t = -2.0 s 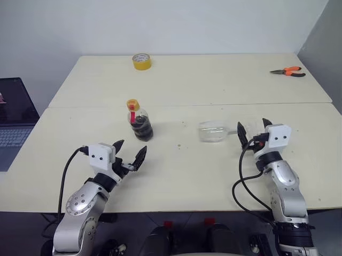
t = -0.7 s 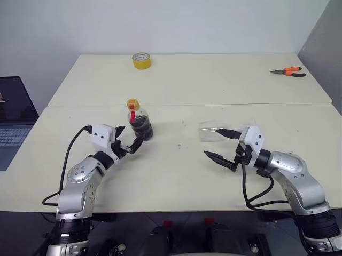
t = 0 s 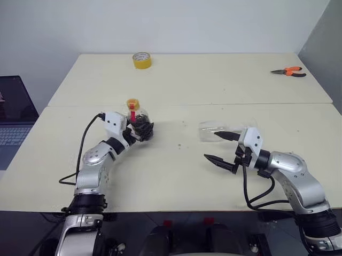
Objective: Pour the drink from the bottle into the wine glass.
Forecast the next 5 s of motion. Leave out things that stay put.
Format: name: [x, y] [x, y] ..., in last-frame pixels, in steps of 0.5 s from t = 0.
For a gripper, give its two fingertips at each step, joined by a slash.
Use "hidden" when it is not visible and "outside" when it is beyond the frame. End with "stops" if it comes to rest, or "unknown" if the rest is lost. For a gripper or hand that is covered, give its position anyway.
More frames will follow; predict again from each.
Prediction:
plastic bottle of dark drink: [141, 123] [141, 123] [157, 122] [172, 122] [176, 123] [179, 123] [179, 125] [181, 141] [181, 144] [177, 142] [173, 140]
yellow bottle cap: [133, 104] [134, 105] [154, 104] [171, 104] [176, 104] [180, 104] [180, 107] [181, 122] [181, 127] [176, 125] [171, 123]
left gripper: [134, 116]/[154, 123] [135, 117]/[151, 122] [149, 119]/[165, 124] [165, 120]/[181, 125] [170, 120]/[185, 126] [173, 120]/[188, 126] [173, 122]/[188, 129] [176, 133]/[191, 143] [175, 135]/[190, 146] [171, 134]/[186, 144] [168, 133]/[182, 142]
right gripper: [204, 155]/[214, 133] [206, 151]/[216, 130] [179, 119]/[194, 101] [168, 112]/[182, 97] [169, 106]/[182, 95] [169, 102]/[177, 97] [170, 105]/[177, 99] [174, 124]/[175, 114] [175, 132]/[173, 121] [171, 115]/[177, 99] [166, 98]/[181, 77]

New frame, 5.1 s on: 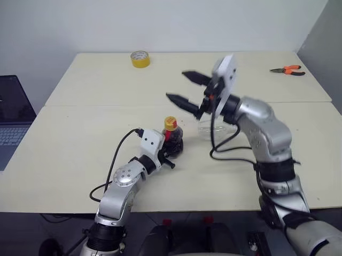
right gripper: [166, 94]/[182, 73] [148, 118]/[165, 97] [148, 116]/[165, 98] [159, 115]/[177, 99] [178, 116]/[193, 99] [164, 118]/[179, 99] [148, 113]/[166, 96] [147, 112]/[165, 97] [151, 112]/[169, 98] [156, 116]/[174, 101] [162, 121]/[179, 105]

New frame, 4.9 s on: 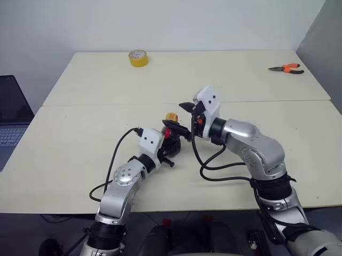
plastic bottle of dark drink: [171, 137] [171, 137] [155, 131] [118, 117] [114, 116] stops
yellow bottle cap: [172, 118] hidden [203, 107] [214, 97] [216, 101] [217, 101] [216, 101] [217, 102] [217, 101] [217, 101] hidden
clear wine glass: [222, 130] [222, 130] [222, 130] [222, 130] [222, 130] [222, 130] [222, 130] [222, 130] [221, 130] [218, 123] [178, 93]
left gripper: [165, 132]/[180, 140] [165, 132]/[180, 140] [148, 127]/[164, 134] [111, 115]/[127, 118] [106, 117]/[124, 118] [102, 124]/[126, 126] [101, 133]/[125, 135] [150, 145]/[167, 156] [163, 146]/[180, 160] stops
right gripper: [162, 121]/[178, 105] [164, 122]/[180, 105] [174, 111]/[189, 95] [188, 117]/[201, 98] [190, 125]/[203, 106] [194, 125]/[206, 107] [211, 126]/[222, 106] [228, 137]/[233, 116] [233, 138]/[236, 119] [234, 127]/[235, 122] [189, 110]/[193, 105]

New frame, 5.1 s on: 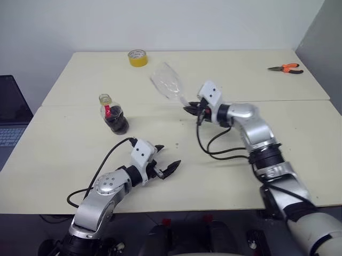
plastic bottle of dark drink: [114, 116] [113, 116] [114, 116] [116, 116] [116, 117] [116, 117] [116, 117] [116, 116] [117, 116] [121, 111] [138, 89]
clear wine glass: [173, 89] [164, 96] [171, 105] [185, 113] [190, 117] [191, 118] stops
left gripper: [164, 146]/[181, 160] [163, 146]/[180, 161] [162, 146]/[178, 160] [161, 145]/[178, 159] [161, 144]/[178, 158] [147, 144]/[165, 155] [116, 144]/[137, 149] [114, 132]/[135, 137] [112, 120]/[133, 124] [115, 107]/[134, 111] [131, 85]/[150, 90]
right gripper: [183, 108]/[188, 103] [171, 116]/[176, 112] [175, 123]/[180, 120] [183, 129]/[189, 126] [185, 137]/[192, 130] [203, 142]/[212, 130] [235, 125]/[247, 104] [225, 130]/[233, 104] [215, 134]/[220, 105] [209, 134]/[213, 103] [215, 131]/[220, 100]

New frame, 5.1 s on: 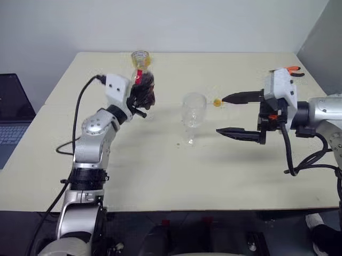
plastic bottle of dark drink: [142, 84] [158, 74] [163, 74] [166, 73] [171, 78] [173, 80] [172, 79] [171, 77] [171, 76] stops
left gripper: [135, 81]/[153, 85] [150, 72]/[162, 84] [154, 68]/[163, 83] [157, 64]/[163, 81] [163, 66]/[165, 83] [166, 68]/[165, 85] [167, 68]/[165, 85] [168, 67]/[164, 83] [169, 66]/[163, 81] stops
right gripper: [216, 130]/[221, 100] [235, 114]/[248, 87] [243, 117]/[259, 93] [245, 117]/[263, 94] [246, 117]/[264, 94] [246, 118]/[265, 95] [246, 121]/[264, 99] [246, 124]/[263, 102] stops

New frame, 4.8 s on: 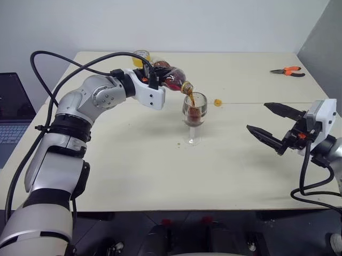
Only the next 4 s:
plastic bottle of dark drink: [168, 76] [168, 76] [168, 76] [167, 76] [172, 76] [139, 92] [110, 114] stops
left gripper: [167, 66]/[161, 82] [166, 66]/[161, 82] [166, 66]/[160, 82] [166, 67]/[160, 82] [164, 68]/[166, 83] [131, 89]/[145, 95] [101, 113]/[118, 114] [96, 119]/[121, 118] [90, 124]/[114, 130]
right gripper: [246, 126]/[263, 104] [245, 125]/[262, 104] [245, 126]/[262, 104] [244, 126]/[261, 103] [244, 126]/[260, 104] [241, 127]/[256, 104] [235, 127]/[247, 103] [233, 125]/[245, 102] [232, 125]/[243, 103]

